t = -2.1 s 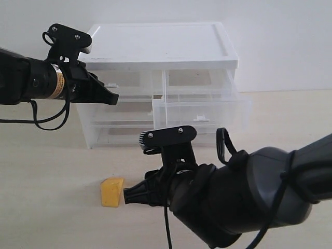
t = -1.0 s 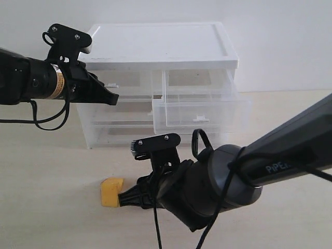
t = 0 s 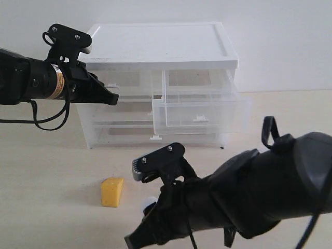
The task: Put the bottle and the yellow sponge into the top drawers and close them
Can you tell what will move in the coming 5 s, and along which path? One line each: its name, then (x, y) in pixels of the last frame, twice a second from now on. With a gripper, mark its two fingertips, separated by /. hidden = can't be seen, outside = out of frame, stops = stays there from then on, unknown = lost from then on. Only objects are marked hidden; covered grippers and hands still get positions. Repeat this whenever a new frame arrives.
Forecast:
white bottle with teal label: (158, 214) (153, 134) (200, 36) (190, 66) (190, 67) (196, 73) (205, 79) (204, 83) (205, 87) (208, 101) (208, 101)
robot's right gripper: (147, 221)/(164, 210) (137, 145)/(156, 134) (182, 44)/(200, 35) (177, 67)/(189, 51) (178, 72)/(185, 52) (193, 78)/(199, 59) (193, 92)/(198, 74) (193, 92)/(199, 74) (193, 92)/(199, 74) (194, 92)/(203, 65) (199, 48)/(214, 35)

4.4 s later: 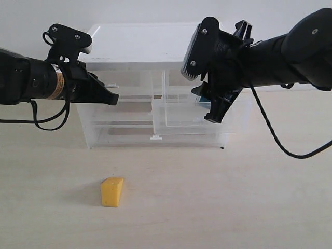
white bottle with teal label: (208, 101) (208, 101) (208, 101) (207, 101) (207, 100) (205, 94) (202, 89) hidden (200, 76) stops
small clear plastic drawer: (200, 108) (200, 108) (200, 108) (200, 108) (200, 108) (199, 102) (195, 94) (192, 87) (190, 83) stops
robot's right gripper: (194, 92)/(203, 66) (200, 59)/(213, 42) (183, 75)/(207, 69) (199, 136)/(224, 134) (195, 131)/(219, 129) (194, 116)/(218, 115) (186, 108)/(209, 108) (181, 87)/(204, 88) (176, 96)/(198, 96) (176, 105)/(194, 104) (195, 95)/(195, 95)

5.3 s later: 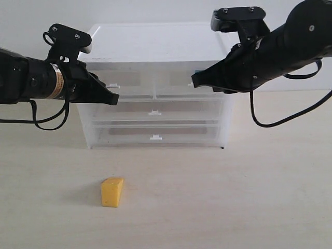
robot's left gripper: (105, 88)/(107, 89) (106, 89)/(108, 90) (106, 89)/(108, 90) (111, 91)/(113, 92) (112, 98)/(113, 99) (85, 89)/(86, 89) (83, 104)/(84, 106) (75, 85)/(75, 87) (91, 73)/(91, 76) (88, 91)/(89, 93) (84, 112)/(84, 114)
robot's right gripper: (213, 87)/(213, 87) (214, 89)/(214, 89) (187, 88)/(188, 88) (180, 87)/(180, 87) (179, 83)/(179, 83) stops

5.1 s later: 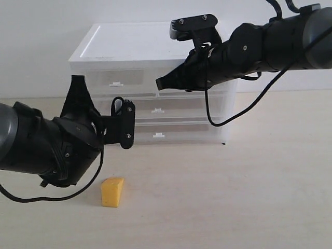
robot's left gripper: (88, 116)/(88, 118) (104, 127)/(105, 129) (122, 107)/(124, 108) (80, 78)/(80, 76) (91, 95)/(91, 93) (95, 82)/(94, 80) (105, 92)/(103, 78) (108, 85)/(105, 71) (112, 98)/(110, 84) (114, 89)/(112, 75) (118, 85)/(115, 71)

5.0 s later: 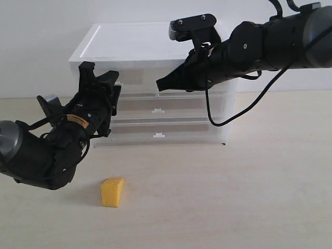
small clear plastic drawer: (193, 81) (193, 81) (193, 81) (192, 81) (192, 81) (190, 81) (188, 81) (185, 81) (182, 81) (180, 81) (179, 81)
small clear plastic drawer: (120, 82) (120, 82) (119, 82) (119, 82) (118, 82) (117, 82) (114, 83) (111, 84) (107, 85) (104, 87) (102, 89)
white plastic drawer cabinet: (157, 83) (157, 83) (157, 83) (156, 83) (156, 83) (154, 83) (152, 83) (149, 83) (146, 83) (143, 84) (143, 84)
robot's left gripper: (118, 85)/(115, 71) (126, 92)/(124, 81) (121, 89)/(119, 78) (118, 90)/(117, 79) (114, 84)/(114, 82) (114, 84)/(114, 82) (105, 86)/(105, 84) (104, 89)/(104, 87) (104, 88)/(104, 86) (103, 89)/(103, 87) (104, 93)/(103, 91)
robot's right gripper: (178, 82)/(178, 82) (178, 82)/(178, 82) (178, 82)/(178, 82) (178, 83)/(178, 83) (178, 83)/(178, 83) (178, 83)/(178, 83) (178, 86)/(178, 86) (176, 87)/(177, 87) (175, 82)/(175, 82) (171, 89)/(171, 89) (168, 86)/(168, 86)

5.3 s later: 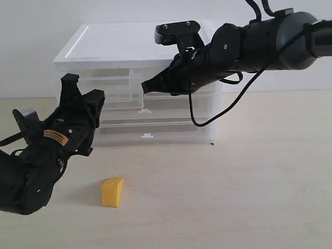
small clear plastic drawer: (178, 81) (178, 81) (178, 81) (178, 81) (178, 81) (178, 81) (181, 81) (185, 82) stops
small clear plastic drawer: (101, 91) (97, 96) (95, 100) (94, 103) (94, 104) (94, 106) (98, 110) (103, 114) stops
robot's left gripper: (102, 95)/(102, 93) (99, 102)/(99, 99) (95, 108)/(95, 105) (94, 111)/(94, 109) (96, 112)/(96, 110) (113, 116)/(114, 92) (96, 153)/(102, 131) (66, 143)/(73, 124) (36, 124)/(42, 116) (38, 80)/(48, 77) (43, 70)/(54, 72)
robot's right gripper: (167, 87)/(167, 87) (164, 88)/(164, 88) (164, 88)/(164, 88) (164, 88)/(164, 88) (164, 88)/(164, 88) (163, 88)/(163, 88) (171, 90)/(176, 89) (171, 88)/(184, 85) stops

